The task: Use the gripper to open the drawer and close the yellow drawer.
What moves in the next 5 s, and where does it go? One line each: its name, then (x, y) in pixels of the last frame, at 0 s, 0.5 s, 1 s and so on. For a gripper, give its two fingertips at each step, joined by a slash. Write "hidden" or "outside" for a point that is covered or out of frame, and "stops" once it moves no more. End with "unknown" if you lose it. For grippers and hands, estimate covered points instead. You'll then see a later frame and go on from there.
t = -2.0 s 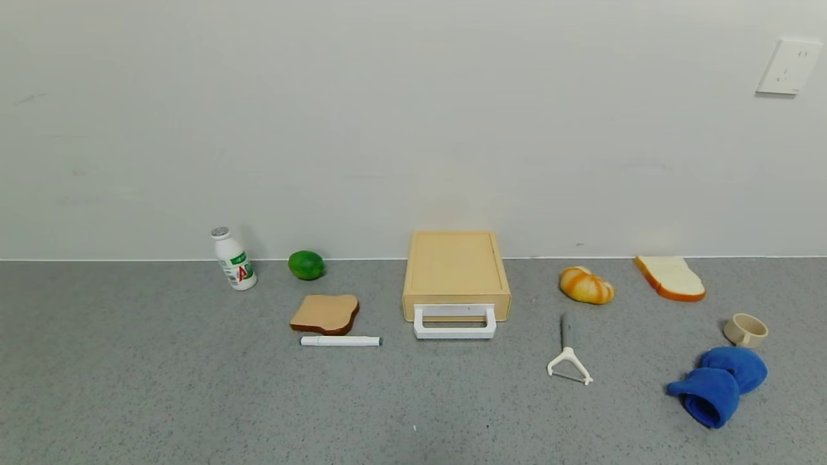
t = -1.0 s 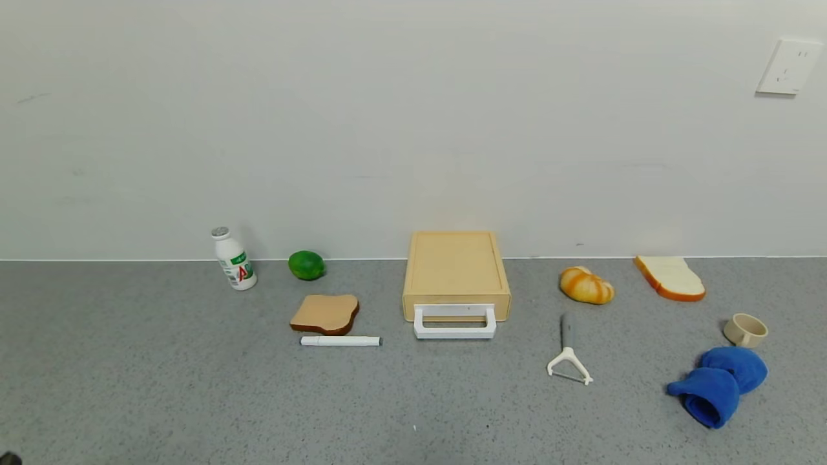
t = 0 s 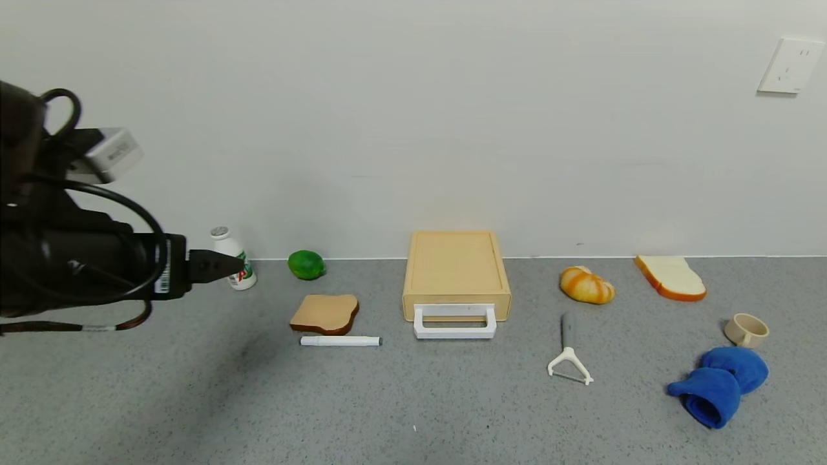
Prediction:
yellow drawer with white handle: (456, 284) (456, 284) (456, 284) (456, 284) (456, 284) (456, 284) (456, 284) (456, 284) (457, 289) (457, 302) (458, 315)
robot's left gripper: (164, 266)/(247, 267) (290, 283)/(363, 284) (366, 289)/(430, 296) (411, 295)/(471, 303) (423, 314)/(479, 314) (428, 319)/(482, 316) (430, 319)/(483, 317) (430, 323)/(483, 323) (431, 336)/(485, 338) (430, 357)/(486, 359) (426, 385)/(486, 385)

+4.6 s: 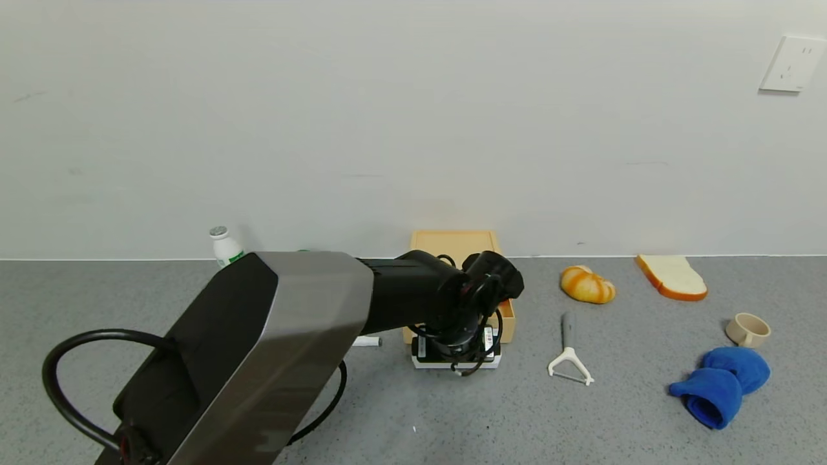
yellow drawer with white handle: (457, 305) (458, 318) (459, 331) (460, 343) (460, 354) stops
robot's left gripper: (430, 361)/(487, 363) (427, 389)/(487, 390) (428, 406)/(491, 404) (427, 422)/(493, 421) (425, 425)/(493, 425) (420, 403)/(493, 403) (385, 331)/(465, 342) (345, 279)/(409, 279) (313, 274)/(369, 274) stops

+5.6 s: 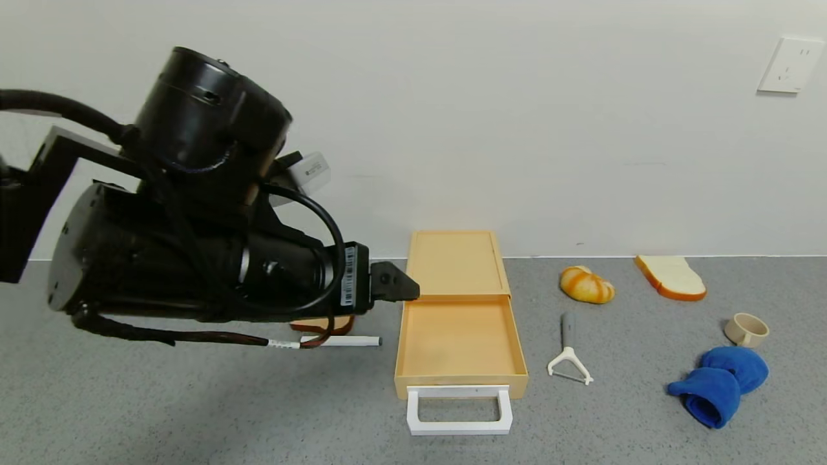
yellow drawer with white handle: (460, 354) (460, 354) (460, 354) (460, 354) (460, 354) (460, 354) (460, 354) (460, 353) (460, 348) (459, 338) (459, 325)
robot's left gripper: (338, 305)/(416, 298) (371, 366)/(453, 357) (402, 427)/(485, 424) outside outside (429, 462)/(501, 461) (423, 457)/(493, 458) (423, 448)/(491, 449) (422, 439)/(491, 438) (423, 425)/(490, 425) (424, 408)/(489, 408)

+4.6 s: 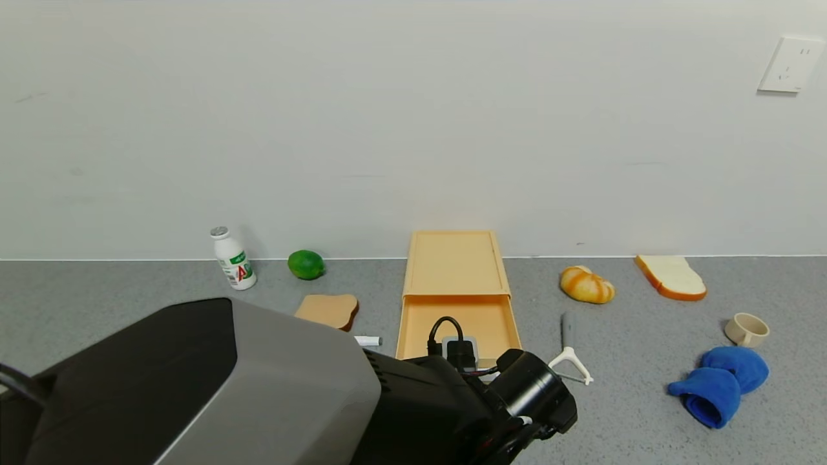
yellow drawer with white handle: (459, 336) (459, 323) (458, 313) (457, 301) (456, 290) stops
robot's left gripper: (423, 422)/(490, 423) (424, 404)/(489, 405) (425, 391)/(488, 392) (422, 370)/(482, 370) (422, 356)/(480, 357) (420, 338)/(475, 339) (418, 336)/(473, 337) (390, 289)/(455, 297) (323, 222)/(387, 225) (212, 227)/(275, 235) (50, 277)/(120, 299)

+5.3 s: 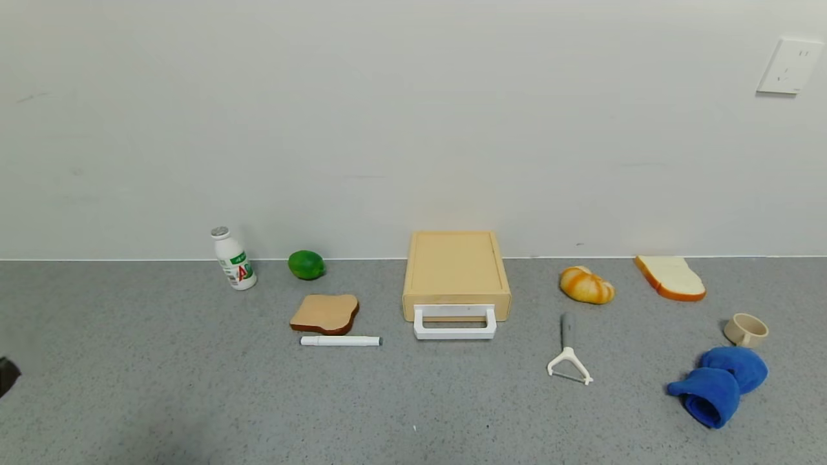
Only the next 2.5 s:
robot's left gripper: outside/(45, 368) outside outside outside outside outside

